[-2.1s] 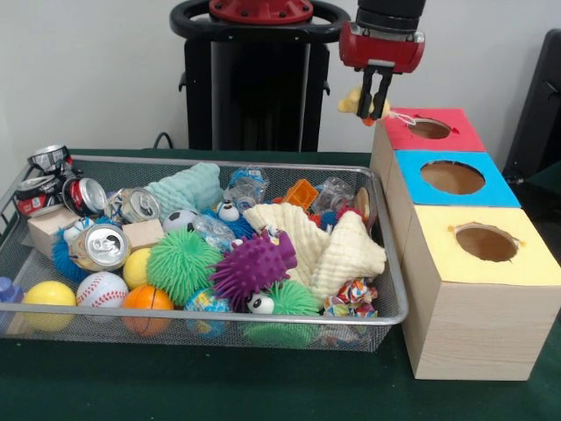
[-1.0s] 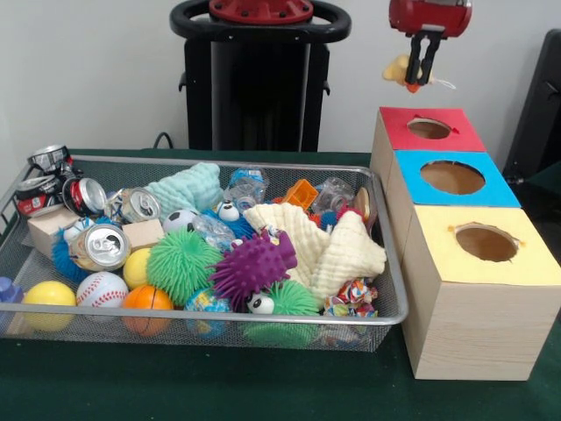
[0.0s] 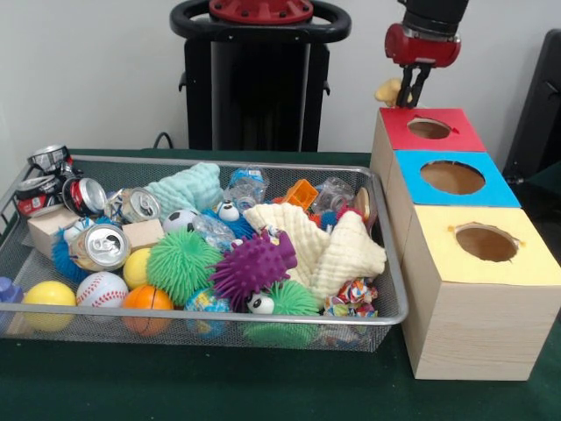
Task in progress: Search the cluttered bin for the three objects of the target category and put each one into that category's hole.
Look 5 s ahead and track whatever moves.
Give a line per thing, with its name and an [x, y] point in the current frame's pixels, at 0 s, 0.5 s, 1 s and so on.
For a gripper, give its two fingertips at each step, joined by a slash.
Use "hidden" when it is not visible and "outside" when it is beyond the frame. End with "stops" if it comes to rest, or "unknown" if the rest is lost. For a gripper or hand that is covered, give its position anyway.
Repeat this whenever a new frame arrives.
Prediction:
yellow plush duck: [396, 94] [407, 91] [421, 85] [429, 69] [430, 40] [433, 50] [432, 80] [432, 108] [436, 119] [441, 130] [441, 136]
gripper: [402, 104]/[402, 104] [415, 103]/[415, 103] [430, 95]/[430, 95] [437, 76]/[437, 76] [438, 49]/[438, 49] [441, 65]/[441, 65] [438, 105]/[438, 105] [441, 123]/[441, 123] [445, 134]/[445, 134] [450, 144]/[450, 144] [447, 153]/[447, 153]

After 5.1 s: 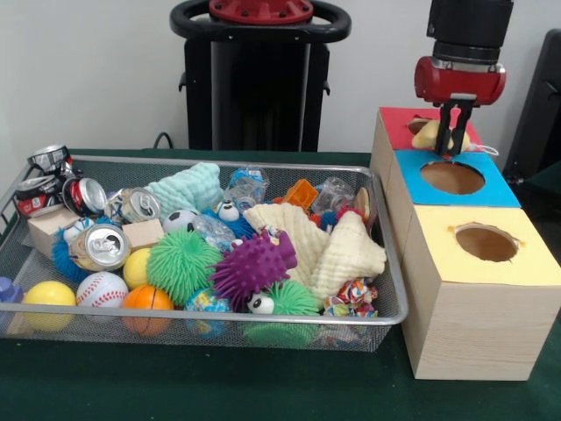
yellow plush duck: [441, 138] [430, 125] [434, 115] [435, 112] [427, 118] [422, 122] [421, 123] [422, 125] [422, 125] [422, 126] [427, 126]
gripper: [443, 153]/[443, 153] [430, 138]/[430, 138] [440, 122]/[440, 122] [450, 117]/[450, 117] [431, 129]/[431, 129] [411, 142]/[411, 142] [411, 141]/[392, 139] [407, 140]/[407, 140] [408, 140]/[408, 140] [410, 140]/[410, 140] [423, 134]/[423, 134]

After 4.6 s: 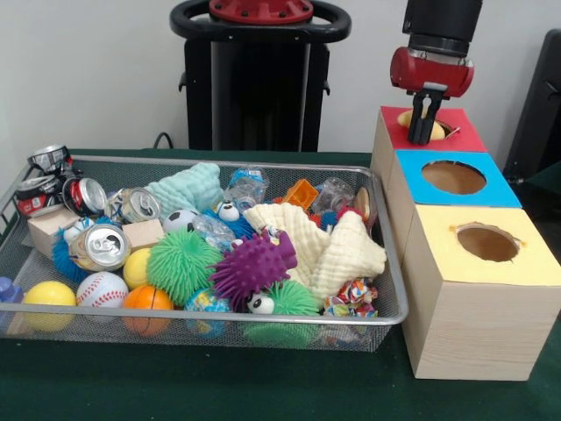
yellow plush duck: [422, 126] [428, 125] [429, 124] [427, 122] [422, 121] [420, 120] [424, 124] [426, 125] [431, 125] [440, 121] [441, 123]
gripper: [412, 140]/[412, 140] [424, 132]/[424, 132] [428, 119]/[428, 119] [415, 117]/[415, 117] [391, 124]/[391, 124] [383, 124]/[383, 124] [396, 126]/[370, 126] [396, 126]/[370, 126] [401, 123]/[375, 123] [430, 114]/[406, 115] [430, 114]/[406, 115]

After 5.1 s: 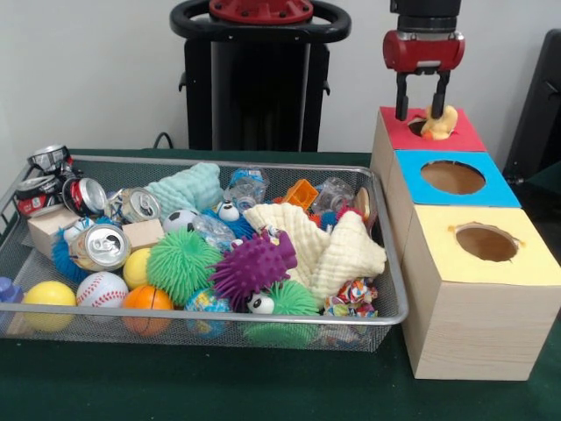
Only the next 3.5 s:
yellow plush duck: [440, 124] [425, 136] hidden hidden hidden hidden hidden hidden
gripper: [416, 124]/[391, 125] [393, 165]/[368, 167] [394, 165]/[370, 168] [401, 153]/[376, 157] [433, 104]/[407, 106] [453, 82]/[425, 85] [432, 75]/[399, 79] [413, 60]/[380, 63]

